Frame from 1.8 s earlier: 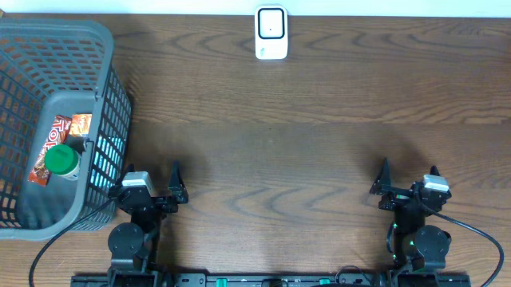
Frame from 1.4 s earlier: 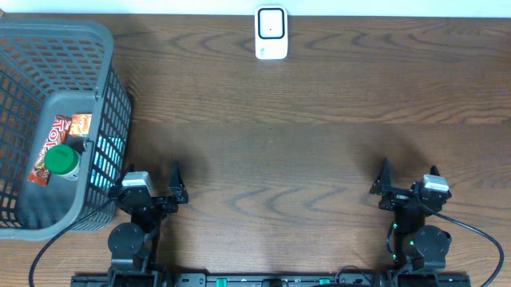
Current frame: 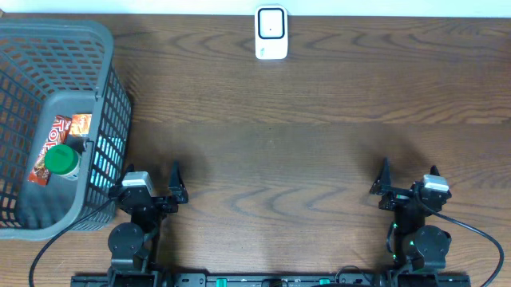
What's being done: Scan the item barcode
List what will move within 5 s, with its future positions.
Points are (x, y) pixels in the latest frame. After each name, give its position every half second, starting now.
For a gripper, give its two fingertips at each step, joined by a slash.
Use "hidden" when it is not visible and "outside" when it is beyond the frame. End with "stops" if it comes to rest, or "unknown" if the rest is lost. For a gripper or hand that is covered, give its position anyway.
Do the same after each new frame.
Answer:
robot's left gripper: (134, 165)/(175, 162) (134, 165)/(175, 162) (134, 165)/(175, 162) (134, 165)/(175, 162) (134, 165)/(175, 162) (145, 163)/(185, 165) (153, 149)/(195, 156) (172, 142)/(210, 146) (79, 108)/(130, 89) (10, 155)/(38, 112) (36, 172)/(60, 137)

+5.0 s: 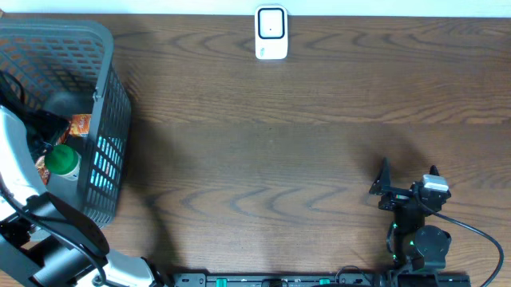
white jar with green lid: (62, 162) (62, 162) (65, 163) hidden (168, 86) (197, 104) (234, 126) (255, 140) stops
robot's left gripper: (36, 172)/(60, 137) (43, 178)/(68, 145) (65, 181)/(84, 159) (40, 163)/(58, 138) (130, 97)/(157, 81) (238, 138)/(264, 128) (249, 153)/(268, 133) (240, 148)/(268, 125) (99, 99)/(139, 64) (35, 156)/(59, 113) (61, 159)/(97, 136)

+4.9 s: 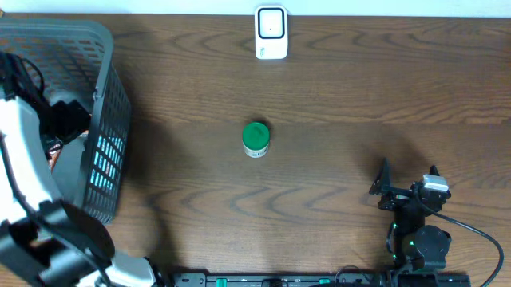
light teal packet: hidden hidden hidden hidden (120, 113) (261, 68) (297, 110) (326, 144) stops
robot's left gripper: (55, 156)/(92, 131) (74, 169)/(110, 151) (100, 181)/(116, 173) (81, 167)/(89, 163) (56, 87)/(66, 82) (261, 79)/(271, 80) (311, 141)/(320, 144) (298, 119)/(320, 125) (327, 133)/(328, 133) (319, 148)/(320, 149) (293, 81)/(333, 101)

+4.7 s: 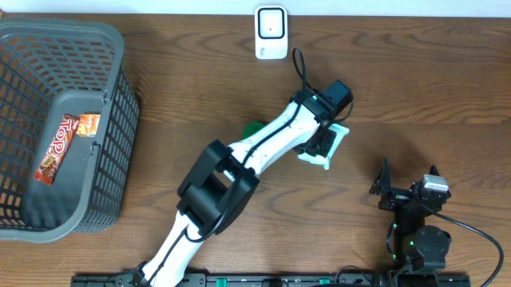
small orange box: (89, 125) hidden (89, 125) (89, 125) (88, 122) hidden hidden (78, 126) hidden hidden (287, 133)
grey plastic basket: (63, 129) (63, 129) (63, 129) (63, 129) (63, 124) (62, 119) stops
robot's left gripper: (313, 150)/(314, 150) (193, 32)/(248, 41) (35, 96)/(65, 55) (69, 121)/(84, 85) (87, 136)/(99, 105) (92, 139)/(104, 110) (97, 132)/(102, 115) (50, 116)/(52, 105) (197, 68)/(206, 60) (275, 113)/(285, 108) (277, 133)/(305, 124)

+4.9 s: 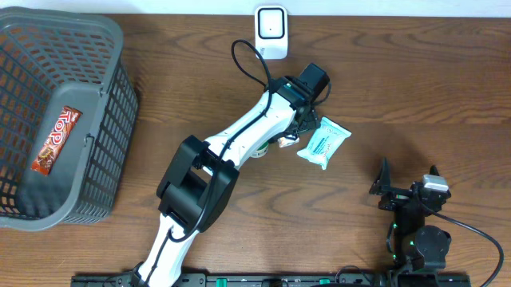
red candy bar: (56, 140) (56, 140) (56, 140) (56, 140) hidden (56, 140) (56, 140) (57, 139) (60, 138) (45, 122) (113, 86)
robot's left gripper: (276, 134)/(306, 124) (290, 121)/(291, 120) (279, 130)/(281, 130) (248, 74)/(290, 74) outside/(52, 67) outside/(33, 95) (27, 138)/(53, 133) (37, 146)/(67, 140) (54, 147)/(76, 142) (63, 136)/(64, 135) (121, 48)/(124, 48)

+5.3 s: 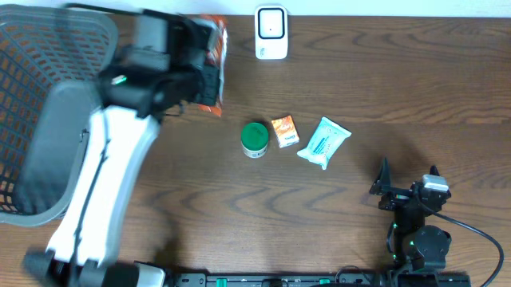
red candy bar: (213, 65) (220, 120) (220, 128) (220, 128) (220, 128) (220, 128) (220, 128) (223, 131) (223, 131) (224, 136) (224, 138)
robot's left gripper: (214, 80)/(217, 81) (209, 126)/(231, 127) (210, 104)/(211, 104) (220, 125)/(222, 125) (222, 121)/(223, 121) (222, 116)/(223, 115) (218, 112)/(219, 112) (215, 124)/(216, 124) (219, 111)/(221, 111) (226, 131)/(227, 131) (217, 125)/(218, 125)

